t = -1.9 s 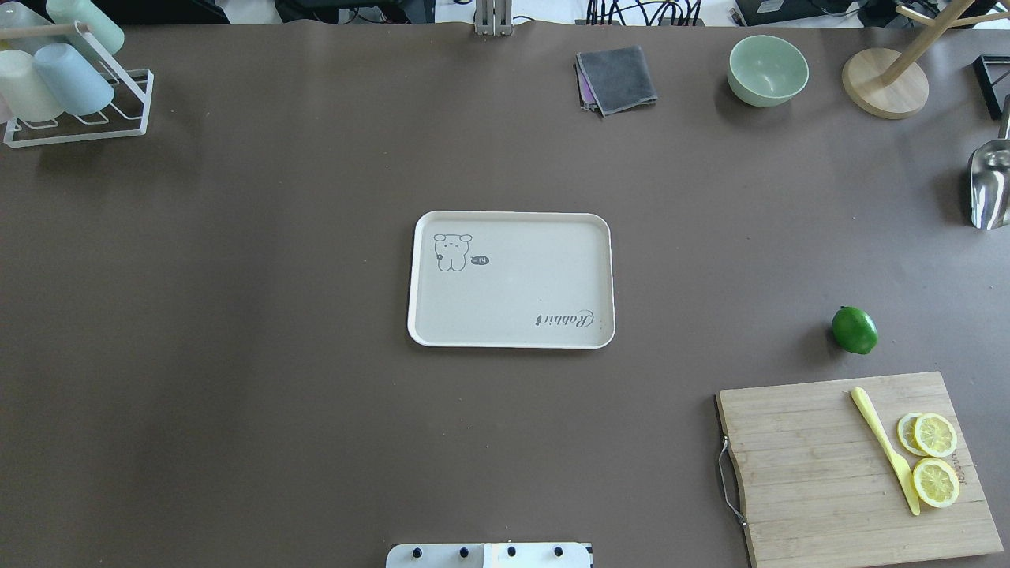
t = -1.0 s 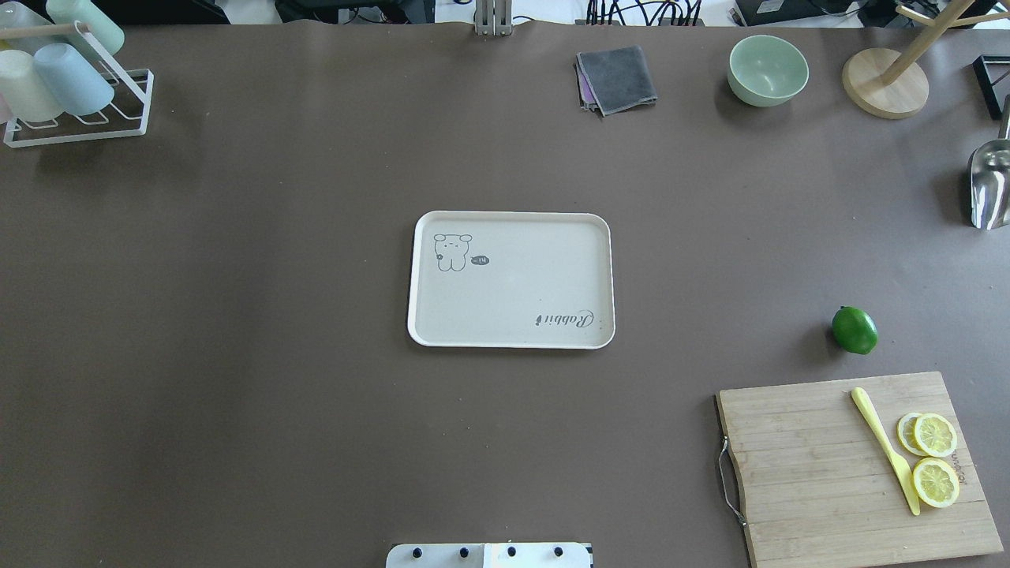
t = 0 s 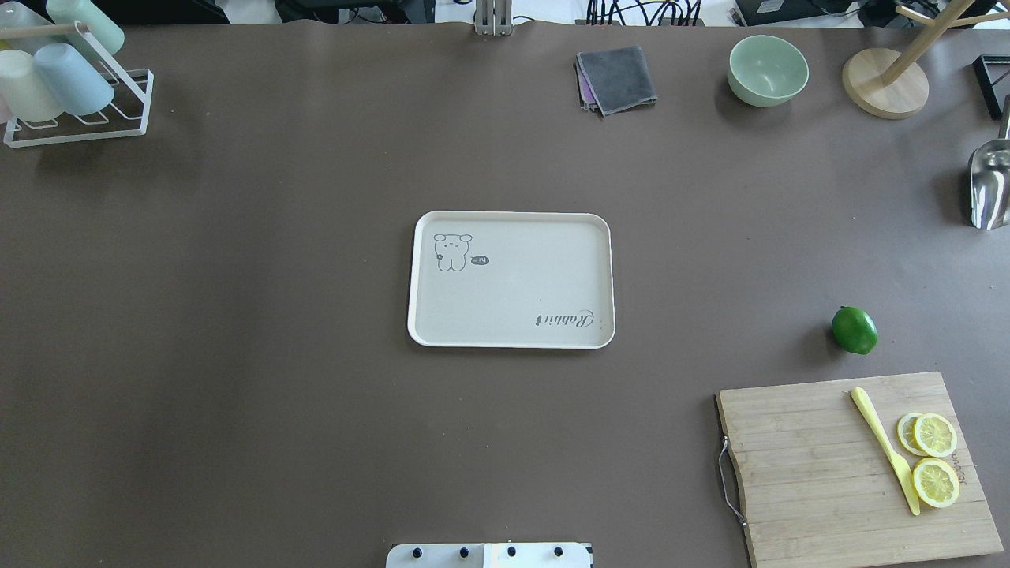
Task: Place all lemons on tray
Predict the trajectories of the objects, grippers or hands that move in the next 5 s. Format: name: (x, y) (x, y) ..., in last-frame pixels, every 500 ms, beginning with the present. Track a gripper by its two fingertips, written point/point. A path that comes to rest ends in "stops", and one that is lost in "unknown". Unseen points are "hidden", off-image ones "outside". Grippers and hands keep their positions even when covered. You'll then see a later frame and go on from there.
robot's right gripper: outside outside outside outside outside (936, 186)/(991, 167) (856, 232)/(909, 220) (832, 283)/(885, 272) (831, 320)/(884, 308) (842, 341)/(886, 330) (840, 337)/(871, 328)

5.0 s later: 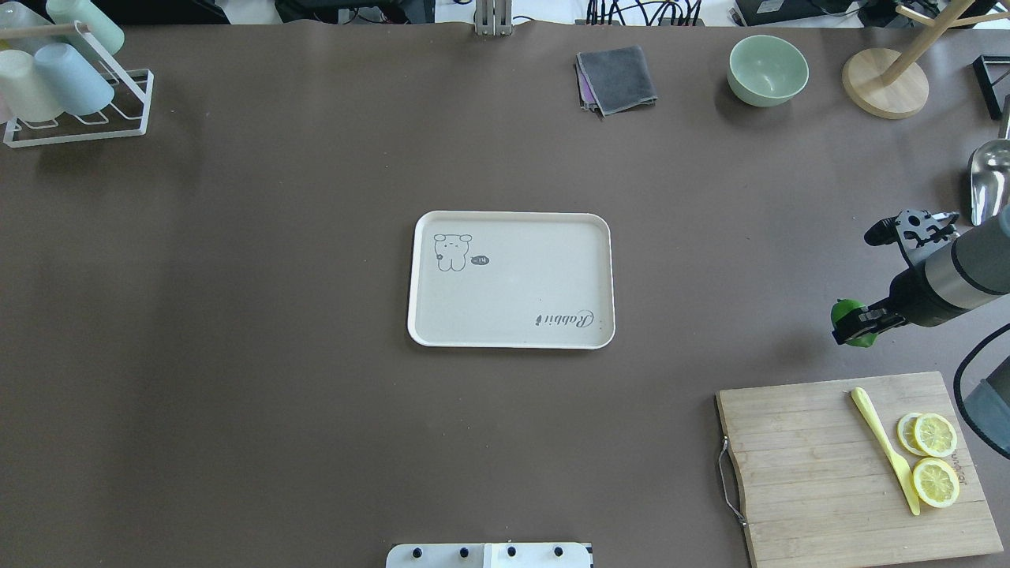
green lime: (854, 323) (833, 280) (768, 236) (709, 216) (685, 213) (673, 210) (668, 210) (640, 220) (626, 224) stops
robot's right gripper: (839, 334)/(870, 326) (819, 294)/(850, 288) (746, 248)/(778, 247) (685, 228)/(719, 228) (661, 222)/(695, 223) (650, 221)/(684, 221) (644, 221)/(679, 220) (613, 232)/(648, 231) (602, 234)/(638, 233) stops

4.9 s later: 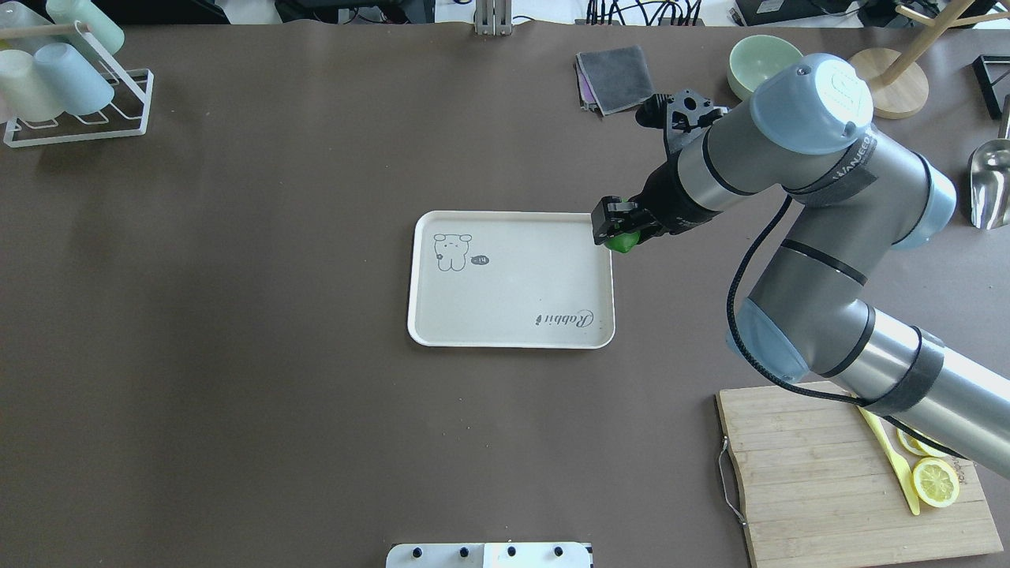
green lime: (620, 229) (618, 232) (610, 240) (585, 260) (568, 277) (554, 286) (549, 287) (559, 283) stops
yellow lemon: hidden hidden (142, 182) (314, 207) (391, 224) (435, 256) (456, 273) stops
robot's left gripper: outside outside (134, 179)/(174, 175) (304, 209)/(345, 203) (375, 222)/(416, 215) (417, 257)/(458, 251) (438, 273)/(479, 268) (379, 197)/(437, 193) (202, 146)/(262, 155) (10, 168)/(72, 180) outside
robot's right gripper: (597, 238)/(632, 237) (597, 239)/(632, 237) (588, 250)/(624, 249) (566, 268)/(600, 267) (548, 288)/(582, 287) (539, 265)/(593, 266) (574, 206)/(633, 213) (697, 157)/(758, 160) (829, 167)/(891, 160) (921, 174)/(989, 166) outside

